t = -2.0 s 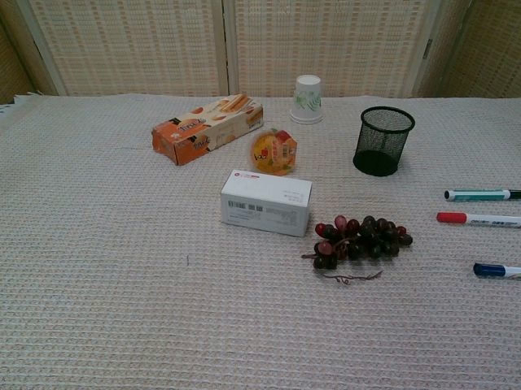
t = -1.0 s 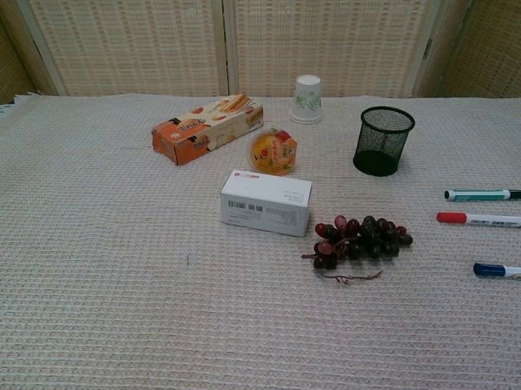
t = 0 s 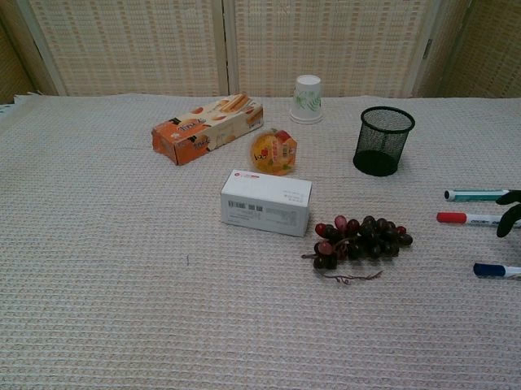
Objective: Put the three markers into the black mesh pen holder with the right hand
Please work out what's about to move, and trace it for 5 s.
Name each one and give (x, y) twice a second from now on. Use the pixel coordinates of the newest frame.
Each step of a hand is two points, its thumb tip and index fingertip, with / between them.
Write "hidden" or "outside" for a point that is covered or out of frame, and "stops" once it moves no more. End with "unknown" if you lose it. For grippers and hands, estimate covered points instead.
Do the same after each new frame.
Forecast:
blue-capped marker: (500, 271) (500, 271) (500, 268) (500, 246) (480, 162) (440, 73) (410, 68) (383, 96) (377, 132) stops
right hand: (519, 266)/(501, 234) (505, 283)/(481, 254) (495, 278)/(482, 259) (490, 249)/(482, 235) (469, 150)/(464, 135) (436, 47)/(433, 30) (406, 43)/(404, 28) (378, 76)/(374, 62) (382, 79)/(368, 57) (437, 92)/(412, 67) outside

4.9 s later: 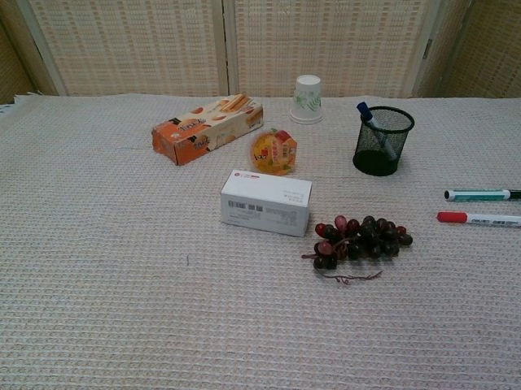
red-capped marker: (480, 219) (480, 219) (480, 219) (480, 219) (482, 220) (482, 212) (457, 133) (416, 67) (379, 74) (377, 111) (379, 119)
right hand: outside (506, 214)/(481, 192) (479, 219)/(457, 201) (473, 222)/(454, 206) (469, 224)/(455, 211) (466, 214)/(456, 203) (448, 124)/(443, 109) (415, 52)/(413, 34) (378, 57)/(376, 41) (383, 92)/(374, 69) (413, 96)/(394, 59)

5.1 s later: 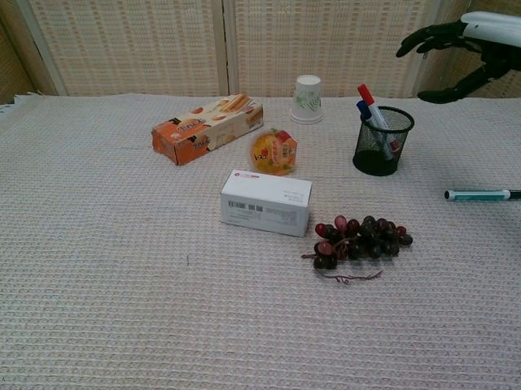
teal marker with black cap: (484, 195) (484, 195) (484, 195) (484, 195) (484, 195) (474, 176) (448, 129) (414, 63) (385, 62) (383, 99) (392, 115)
right hand: (420, 95)/(398, 55) outside (504, 199)/(480, 174) (477, 204)/(458, 184) (466, 202)/(453, 187) (455, 178)/(447, 165) (432, 123)/(427, 108) (404, 45)/(406, 28) (380, 39)/(380, 23) (381, 78)/(375, 61) (396, 94)/(383, 74)

